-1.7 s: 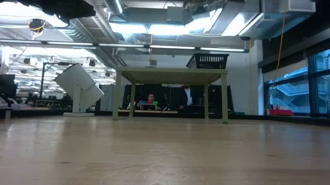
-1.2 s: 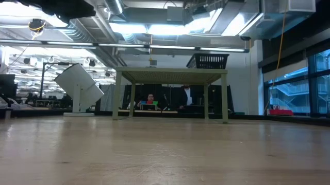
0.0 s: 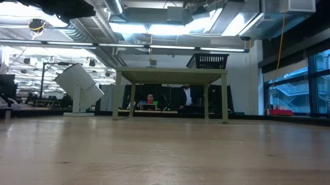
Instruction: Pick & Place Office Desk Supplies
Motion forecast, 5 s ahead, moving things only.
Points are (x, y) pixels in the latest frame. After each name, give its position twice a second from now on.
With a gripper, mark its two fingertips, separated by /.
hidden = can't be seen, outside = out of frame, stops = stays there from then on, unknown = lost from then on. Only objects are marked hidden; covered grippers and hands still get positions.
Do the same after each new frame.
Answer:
black slotted plastic basket: hidden hidden hidden (311, 46) (244, 20) (205, 25) (184, 24) (174, 29) (169, 43) (167, 50) (165, 54)
robot's right gripper: outside outside outside outside outside (196, 5)/(196, 5) (182, 4)/(183, 5) (166, 10)/(166, 10) (161, 23)/(161, 23) (159, 36)/(159, 36) (156, 42)/(156, 42)

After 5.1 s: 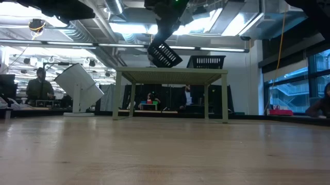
black slotted plastic basket: (164, 55) (166, 57) (165, 57) (163, 61) (163, 61) (163, 61) (163, 61) (163, 60) (167, 58) (169, 59) (171, 60)
robot's left gripper: (95, 16)/(93, 12) (95, 16)/(93, 13) (95, 16)/(93, 13) (95, 16)/(93, 13) (121, 15)/(124, 12) (156, 36)/(159, 36) (165, 49)/(168, 50) (161, 59)/(163, 60) (164, 58)/(164, 58) (166, 56)/(166, 57) (170, 61)/(170, 61)
robot's right gripper: (156, 43)/(156, 43) (156, 43)/(156, 43) (155, 43)/(155, 43) (160, 28)/(162, 29) outside/(194, 2) outside (242, 3)/(242, 5) (238, 22)/(238, 24) stops

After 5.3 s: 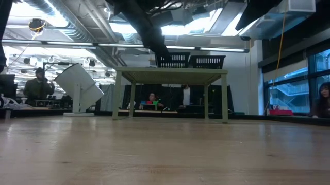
robot's left gripper: (170, 60)/(170, 61) (171, 53)/(171, 53) (132, 41)/(131, 36) (34, 23)/(31, 13) outside outside outside outside outside outside outside
robot's right gripper: (237, 23)/(237, 24) (237, 23)/(237, 24) (237, 23)/(237, 24) (237, 23)/(237, 24) (236, 23)/(236, 23) (230, 17)/(231, 19) (223, 10)/(225, 13) stops

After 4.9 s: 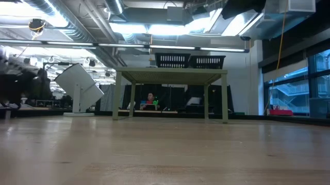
black slotted plastic basket: (10, 76) (77, 32) (128, 52) (132, 56) (135, 59) stops
robot's left gripper: outside (65, 20)/(64, 20) (119, 50)/(119, 50) (130, 56)/(130, 56) (132, 57)/(132, 57) (136, 55)/(136, 55) (140, 45)/(139, 45) (133, 15)/(133, 14) (119, 4)/(119, 1) outside (86, 20)/(86, 15)
robot's right gripper: (223, 9)/(224, 12) (223, 9)/(224, 12) (223, 9)/(224, 12) (225, 8)/(225, 12) (225, 8)/(225, 12) (225, 8)/(225, 12) (225, 8)/(225, 12) (236, 3)/(233, 10) outside outside/(254, 7) (265, 18)/(258, 28)

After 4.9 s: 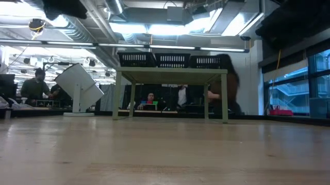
robot's left gripper: (86, 17)/(86, 12) (81, 24)/(79, 19) (79, 22)/(78, 16) (79, 22)/(77, 16) (79, 19)/(75, 13) (77, 24)/(73, 18) (80, 34)/(77, 28) (81, 35)/(77, 29) (81, 18)/(77, 13) (83, 41)/(82, 39) (83, 41)/(82, 39)
robot's right gripper: (264, 17)/(258, 26) (271, 29)/(264, 38) (278, 38)/(270, 46) (279, 41)/(271, 49) (280, 41)/(272, 49) (279, 41)/(272, 49) (279, 40)/(271, 49) (280, 40)/(272, 49) (278, 41)/(270, 50) (257, 52)/(256, 57) (257, 52)/(256, 58)

